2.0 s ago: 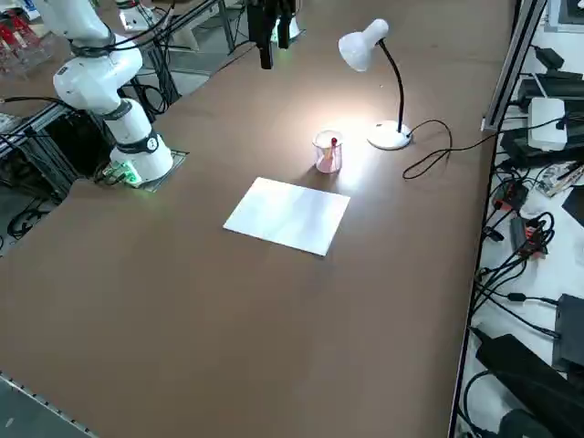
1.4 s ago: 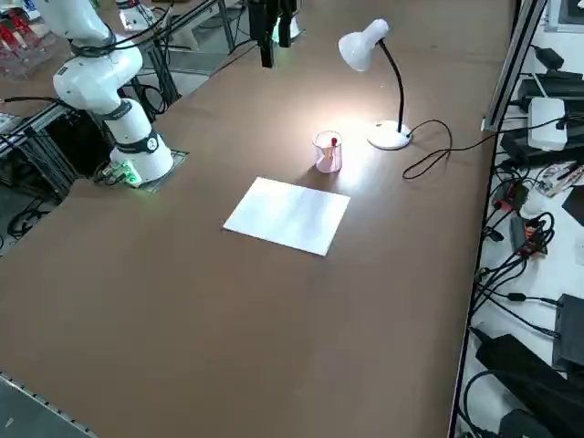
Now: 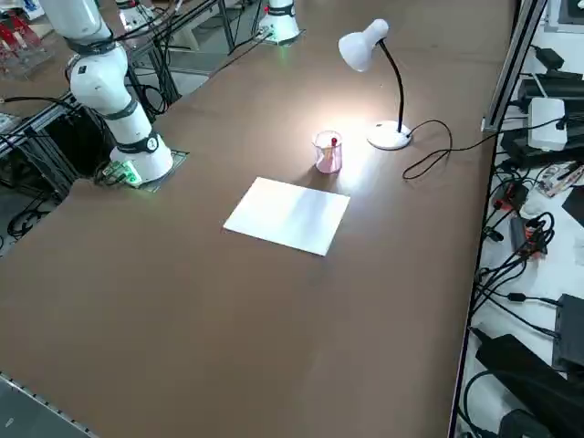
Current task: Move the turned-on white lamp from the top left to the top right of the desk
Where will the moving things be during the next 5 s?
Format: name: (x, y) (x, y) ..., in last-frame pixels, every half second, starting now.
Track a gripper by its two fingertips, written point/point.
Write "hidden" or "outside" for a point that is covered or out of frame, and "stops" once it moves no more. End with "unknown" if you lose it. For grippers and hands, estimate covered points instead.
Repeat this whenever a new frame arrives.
white gooseneck desk lamp: (379, 86) (379, 86) (379, 86) (379, 86) (379, 86) (379, 86) (379, 86) (379, 85) (380, 84) (387, 85) (400, 89)
gripper: outside (338, 5)/outside (352, 9)/(362, 2) (364, 24)/(374, 17) (366, 25)/(377, 17) (371, 32)/(381, 24) (376, 38)/(385, 29) (380, 39)/(388, 31) (382, 39)/(390, 31) (392, 32)/(402, 21) (407, 31)/(422, 18)

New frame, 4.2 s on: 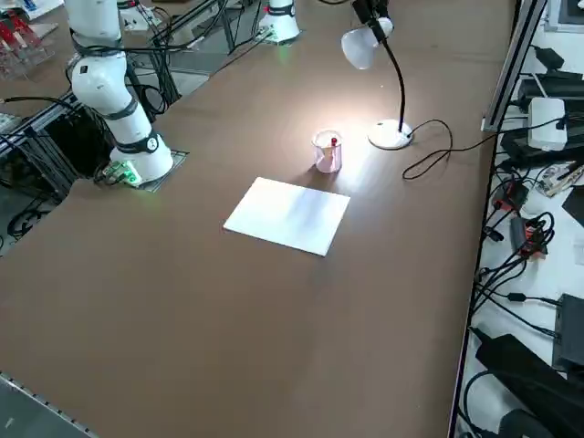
white gooseneck desk lamp: (381, 84) (393, 87) (406, 90) (419, 93) (377, 160) (335, 227) (336, 256) (321, 243) (310, 234) (311, 235) (316, 232)
gripper: (384, 39)/(392, 30) (400, 26)/(413, 14) (412, 35)/(431, 20) (422, 38)/(447, 21) (398, 93)/(427, 80) (340, 177)/(376, 164) (322, 213)/(358, 194) (310, 194)/(344, 176) (303, 198)/(336, 182) (305, 195)/(337, 179) (309, 183)/(349, 162)

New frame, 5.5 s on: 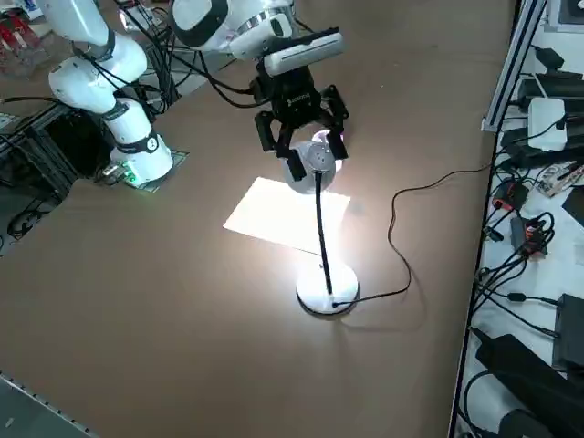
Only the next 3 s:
gripper: (300, 180)/(342, 160) (284, 142)/(332, 126) (268, 100)/(311, 82) (262, 91)/(295, 71) (255, 79)/(285, 60) (264, 68)/(288, 48) (274, 66)/(296, 46)

